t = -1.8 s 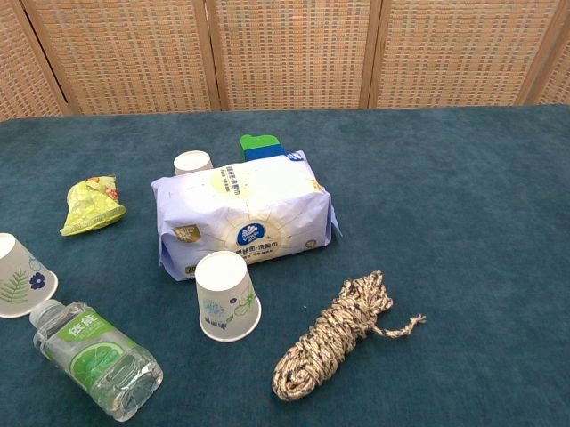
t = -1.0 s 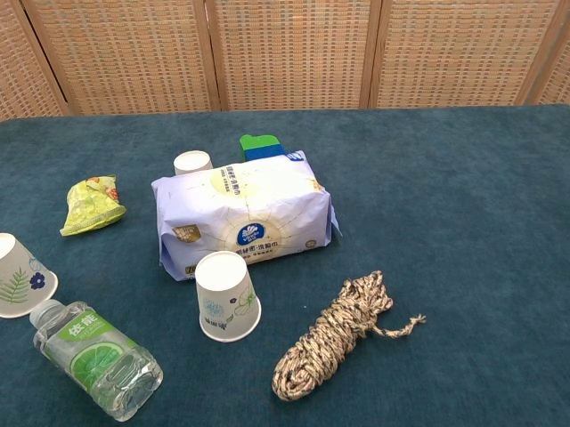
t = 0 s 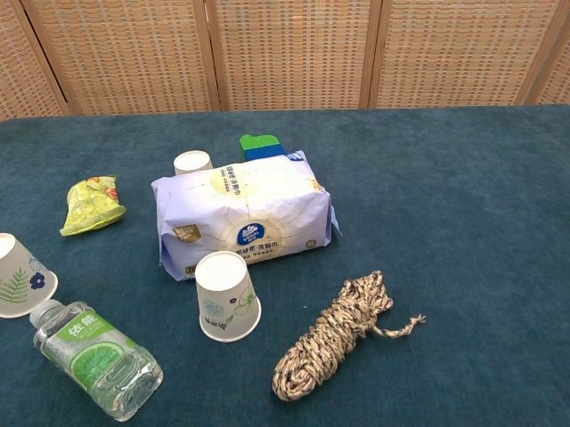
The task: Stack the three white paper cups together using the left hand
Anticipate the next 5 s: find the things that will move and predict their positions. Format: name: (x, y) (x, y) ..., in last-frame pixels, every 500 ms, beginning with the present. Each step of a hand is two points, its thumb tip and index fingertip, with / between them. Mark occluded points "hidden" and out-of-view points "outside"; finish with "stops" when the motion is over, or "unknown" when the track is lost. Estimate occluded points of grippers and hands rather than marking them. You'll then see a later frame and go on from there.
white paper cup with green flower print: (227, 297) (227, 297) (227, 297) (227, 297) (227, 297) (227, 297) (226, 297) (226, 283) (209, 209) (113, 133) (26, 162)
five-fingered robot hand: outside outside (71, 239)/(158, 172) (130, 256)/(210, 201) (165, 274)/(242, 221) (186, 284)/(258, 235) (198, 293)/(255, 252) (200, 284)/(243, 248) (179, 209)/(224, 171) (71, 130)/(119, 91) outside

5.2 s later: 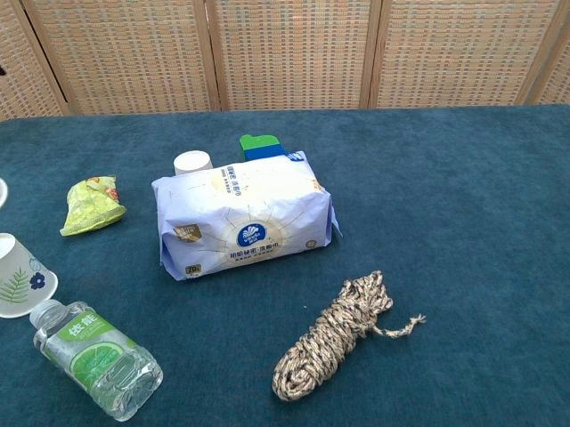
white paper cup with green flower print: (2, 192) hidden (4, 239) (7, 254) (13, 270) stops
white paper cup with blue flower print: (197, 183) (197, 183) (197, 183) (197, 183) (197, 183) (197, 183) (197, 183) (197, 183) (197, 183) (195, 183) (156, 125)
five-fingered robot hand: outside outside (0, 216)/(1, 175) (0, 216)/(8, 165) (6, 181)/(43, 109) (53, 143)/(110, 76) (135, 149)/(173, 106) (169, 163)/(197, 131) (181, 176)/(206, 147) (178, 179)/(199, 154) (136, 119)/(159, 89)

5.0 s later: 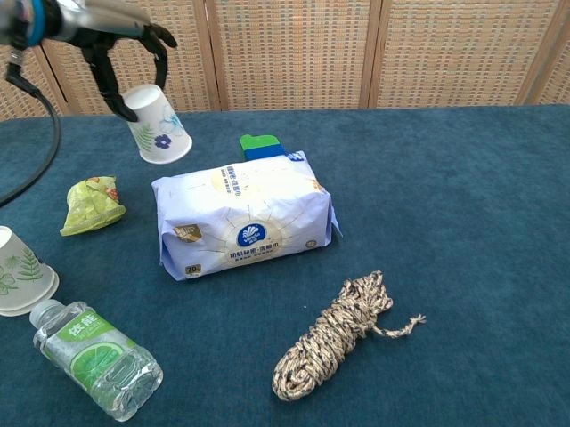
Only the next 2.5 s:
white paper cup with blue flower print: (156, 125) (28, 122) (1, 196) (3, 222) (6, 246) (11, 262)
five-fingered robot hand: (136, 119)/(159, 89) (0, 116)/(19, 77) outside outside outside (0, 218)/(31, 148)

